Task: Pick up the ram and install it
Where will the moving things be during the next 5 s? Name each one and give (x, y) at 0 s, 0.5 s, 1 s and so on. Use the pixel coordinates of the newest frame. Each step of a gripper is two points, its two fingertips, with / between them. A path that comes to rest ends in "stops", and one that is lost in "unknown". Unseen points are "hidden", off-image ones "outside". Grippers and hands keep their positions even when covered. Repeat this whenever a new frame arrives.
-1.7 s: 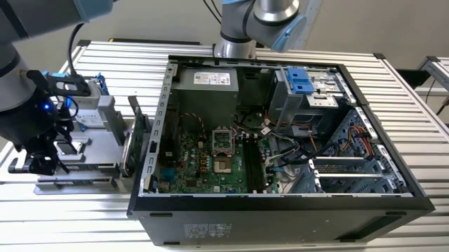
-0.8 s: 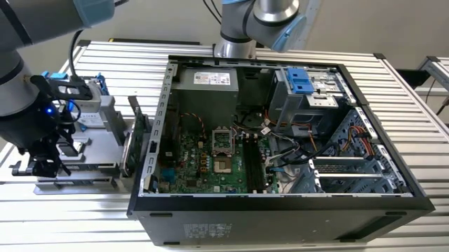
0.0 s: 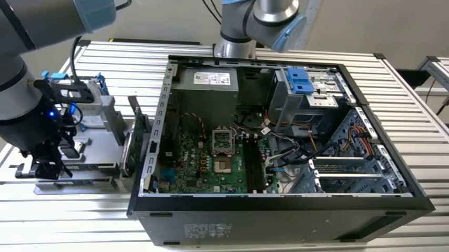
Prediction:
gripper: (75, 144)/(59, 185) (76, 145)/(60, 186) (76, 147)/(61, 187) (77, 148)/(62, 188) (78, 149)/(63, 190) (78, 151)/(64, 191) (78, 152)/(64, 192) (79, 154)/(65, 194) (79, 155)/(65, 195) stops

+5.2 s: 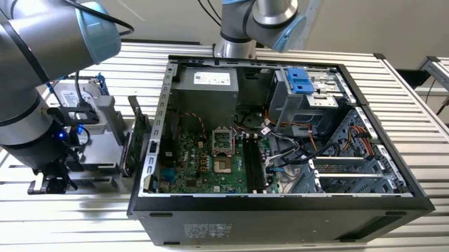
gripper: (79, 158)/(65, 198) (79, 159)/(66, 199) (79, 159)/(66, 199) (79, 159)/(66, 199) (79, 159)/(66, 199) (76, 175)/(73, 186) (75, 181)/(75, 181) stops

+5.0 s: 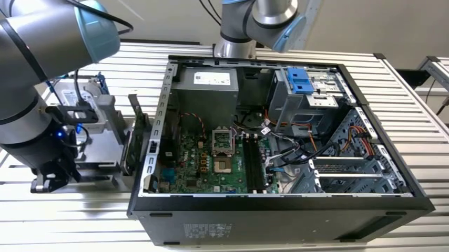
RAM stick: (74, 180) (73, 178) (72, 177) (71, 175) (70, 175) (70, 174) (69, 173) (69, 173) (68, 172) stops
gripper: (74, 180)/(74, 180) (73, 178)/(73, 178) (72, 177)/(72, 177) (71, 176)/(71, 176) (70, 175)/(70, 175) (70, 175)/(70, 175) (69, 174)/(69, 174) (69, 174)/(69, 174) (68, 173)/(68, 173) stops

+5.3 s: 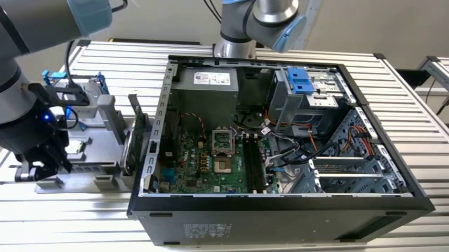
RAM stick: (65, 169) (64, 168) (63, 167) (62, 166) (61, 165) (60, 163) (59, 162) (58, 161) (57, 161) (56, 159) (55, 158)
gripper: (65, 170)/(65, 170) (64, 169)/(64, 169) (63, 167)/(63, 167) (62, 166)/(62, 166) (61, 165)/(61, 165) (59, 163)/(59, 163) (58, 162)/(58, 162) (58, 161)/(58, 161) (57, 161)/(57, 161) stops

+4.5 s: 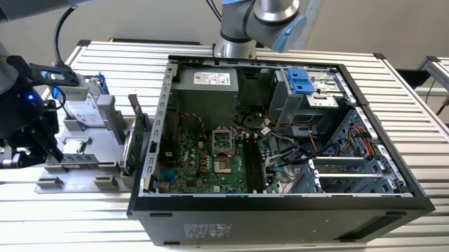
RAM stick: (56, 159) (55, 158) (54, 156) (53, 155) (52, 154) (51, 153) (50, 152) (49, 150) (48, 149) stops
gripper: (56, 159)/(56, 159) (54, 158)/(54, 158) (53, 157)/(53, 157) (52, 155)/(52, 155) (51, 154)/(51, 154) (49, 153)/(49, 153) (48, 152)/(48, 152) (48, 151)/(48, 151) (46, 149)/(46, 149) (45, 148)/(45, 148) (43, 146)/(43, 146)

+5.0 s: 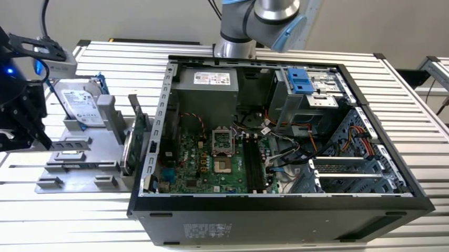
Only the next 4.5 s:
RAM stick: (46, 146) (45, 145) (43, 143) (42, 141) (40, 140) (39, 139) (38, 138) (37, 136) stops
gripper: (43, 146)/(43, 146) (42, 144)/(42, 144) (40, 143)/(40, 143) (39, 141)/(39, 141) (37, 139)/(37, 139) (37, 138)/(37, 138) (36, 137)/(36, 137) (35, 136)/(35, 136) (34, 135)/(34, 135) (32, 133)/(32, 133)

